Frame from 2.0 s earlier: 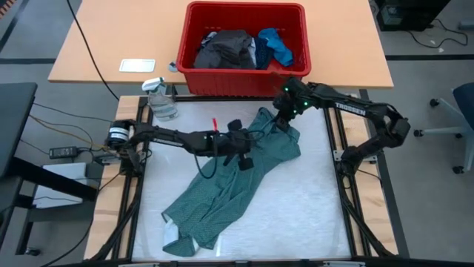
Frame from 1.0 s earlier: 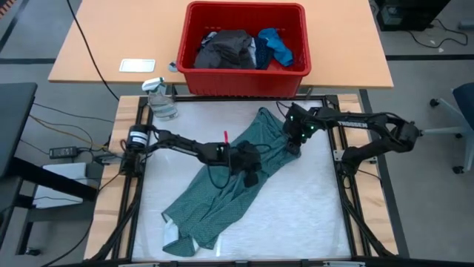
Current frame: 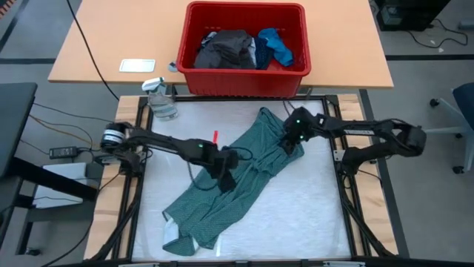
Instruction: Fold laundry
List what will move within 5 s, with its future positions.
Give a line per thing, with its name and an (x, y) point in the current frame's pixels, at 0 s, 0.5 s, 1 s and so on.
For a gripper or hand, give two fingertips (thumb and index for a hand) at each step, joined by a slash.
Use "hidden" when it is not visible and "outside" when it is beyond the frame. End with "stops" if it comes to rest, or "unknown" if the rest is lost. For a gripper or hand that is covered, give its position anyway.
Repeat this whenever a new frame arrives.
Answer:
green patterned shirt: (232, 182) (232, 182) (232, 182) (232, 182) (241, 183) (254, 185) (255, 185) (257, 184) (260, 175) (262, 167) (264, 160)
robot's left gripper: (225, 170)/(229, 177) (207, 159)/(206, 167) (181, 184)/(175, 190) (184, 206)/(177, 212) (217, 219)/(213, 227) (205, 229)/(199, 236) (211, 233)/(203, 243) (216, 239)/(214, 242) (230, 223)/(230, 223) (244, 165)/(244, 165) (244, 142)/(243, 149)
robot's right gripper: (277, 146)/(280, 141) (258, 149)/(261, 144) (230, 201)/(233, 193) (215, 228)/(216, 219) (252, 234)/(254, 226) (260, 251)/(262, 241) (245, 254)/(248, 239) (247, 251)/(248, 249) (260, 235)/(260, 234) (278, 180)/(278, 180) (277, 164)/(286, 161)

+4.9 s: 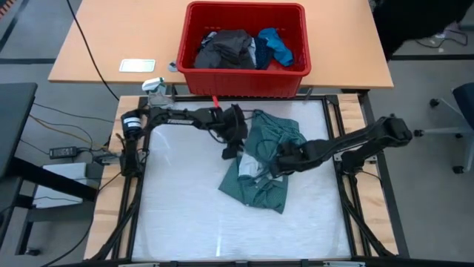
green patterned shirt: (264, 160) (264, 160) (264, 160) (263, 164) (260, 170) (258, 177) (255, 175) (254, 164) (256, 160) (259, 156) (259, 156)
robot's left gripper: (244, 146)/(243, 151) (228, 162)/(226, 168) (220, 191)/(216, 198) (233, 187)/(228, 195) (230, 195)/(229, 197) (224, 224)/(224, 225) (231, 195)/(231, 196) (234, 152)/(234, 154) (235, 143)/(235, 149) (245, 175)/(245, 182) (239, 179)/(239, 186)
robot's right gripper: (280, 165)/(286, 163) (262, 184)/(270, 177) (261, 214)/(267, 204) (266, 208)/(272, 199) (270, 211)/(271, 209) (275, 230)/(275, 230) (280, 191)/(281, 190) (274, 160)/(277, 158) (268, 156)/(275, 151) (272, 179)/(277, 170) (283, 185)/(287, 177)

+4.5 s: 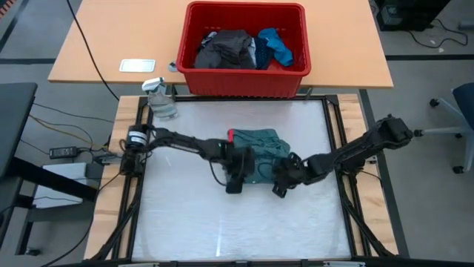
green patterned shirt: (259, 156) (259, 156) (259, 156) (260, 157) (261, 158) (262, 202) (255, 198) (254, 192) (252, 193) stops
robot's left gripper: (245, 175)/(245, 182) (239, 179)/(239, 186) (235, 180)/(235, 189) (236, 178)/(236, 189) (238, 180)/(239, 186) (240, 201)/(240, 202) (233, 183)/(234, 183) (243, 167)/(244, 169) (251, 176)/(253, 179) (234, 200)/(234, 200) (241, 193)/(242, 193)
robot's right gripper: (272, 179)/(277, 170) (283, 185)/(287, 177) (277, 192)/(278, 182) (276, 188)/(278, 177) (283, 185)/(283, 184) (284, 208)/(284, 207) (281, 189)/(281, 188) (274, 176)/(277, 173) (267, 192)/(267, 190) (267, 217)/(267, 216) (262, 208)/(261, 207)

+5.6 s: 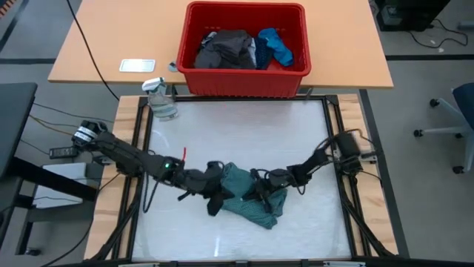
green patterned shirt: (250, 195) (265, 172) (280, 150) (292, 142) (285, 149) stops
hand on the left: outside outside outside outside outside outside outside (182, 216)/(169, 204) (188, 215)/(176, 203) (194, 220)/(185, 208) (196, 219)/(187, 209)
hand on the right: outside outside outside outside outside outside outside (277, 249)/(290, 240) (277, 238)/(291, 230) (283, 228)/(297, 220) (283, 231)/(296, 222)
robot's left gripper: (234, 196)/(234, 197) (225, 201)/(225, 202) (227, 187)/(228, 188) (224, 187)/(224, 187) (218, 161)/(219, 162) (199, 123)/(202, 126) (195, 65)/(197, 67) (199, 44)/(203, 46) (202, 49)/(209, 53) (206, 60)/(211, 67) (213, 68)/(215, 72)
robot's right gripper: (242, 198)/(242, 198) (247, 183)/(247, 183) (271, 145)/(272, 145) (291, 135)/(292, 135) (276, 148)/(278, 145) (259, 143)/(262, 137) (238, 108)/(242, 103) (250, 46)/(256, 42) (250, 46)/(255, 41) (254, 34)/(258, 29) (252, 37)/(256, 32)

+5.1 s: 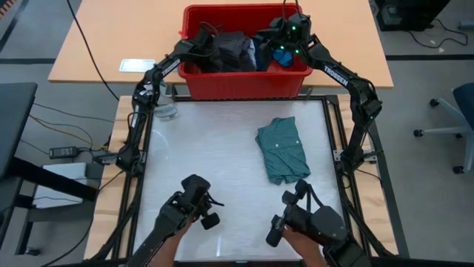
dark gray shorts: (227, 53) (225, 53) (222, 87) (219, 124) (216, 160) (224, 188) (226, 173) (226, 170) (226, 170) (228, 168) (234, 164)
hand on the left: (196, 219)/(187, 208) (193, 229)/(187, 217) outside outside outside outside outside outside outside outside outside
robot's left gripper: (213, 69)/(215, 72) (219, 52)/(219, 52) (216, 26)/(216, 26) (207, 37)/(207, 37) (214, 114)/(214, 114) (226, 155)/(226, 155) (214, 112)/(219, 121) (210, 162)/(208, 172) (215, 206)/(208, 214) (218, 200)/(212, 207) (233, 175)/(233, 176)
robot's right gripper: (252, 37)/(256, 33) (251, 39)/(255, 35) (247, 45)/(250, 42) (241, 58)/(242, 56) (256, 83)/(256, 83) (265, 118)/(265, 118) (269, 148)/(271, 145) (264, 169)/(267, 167) (263, 174)/(265, 171) stops

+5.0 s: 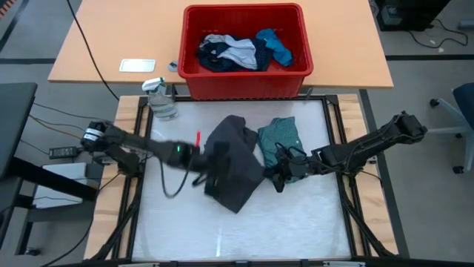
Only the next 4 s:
dark gray shorts: (234, 164) (233, 161) (233, 156) (234, 151) (234, 153) (234, 165) (235, 178) (222, 165) (223, 166)
robot's left gripper: (234, 171)/(234, 172) (232, 136)/(232, 137) (225, 132)/(225, 133) (220, 126)/(220, 126) (194, 118)/(194, 118) (155, 166)/(155, 166) (181, 155)/(181, 156) (172, 133)/(173, 133) (179, 135)/(180, 136)
robot's right gripper: (262, 175)/(264, 173) (254, 200)/(257, 199) (230, 205)/(236, 206) (232, 194)/(233, 194) (258, 159)/(259, 158) (313, 184)/(311, 182) (290, 160)/(290, 159) (253, 117)/(254, 114) (275, 131)/(280, 127)

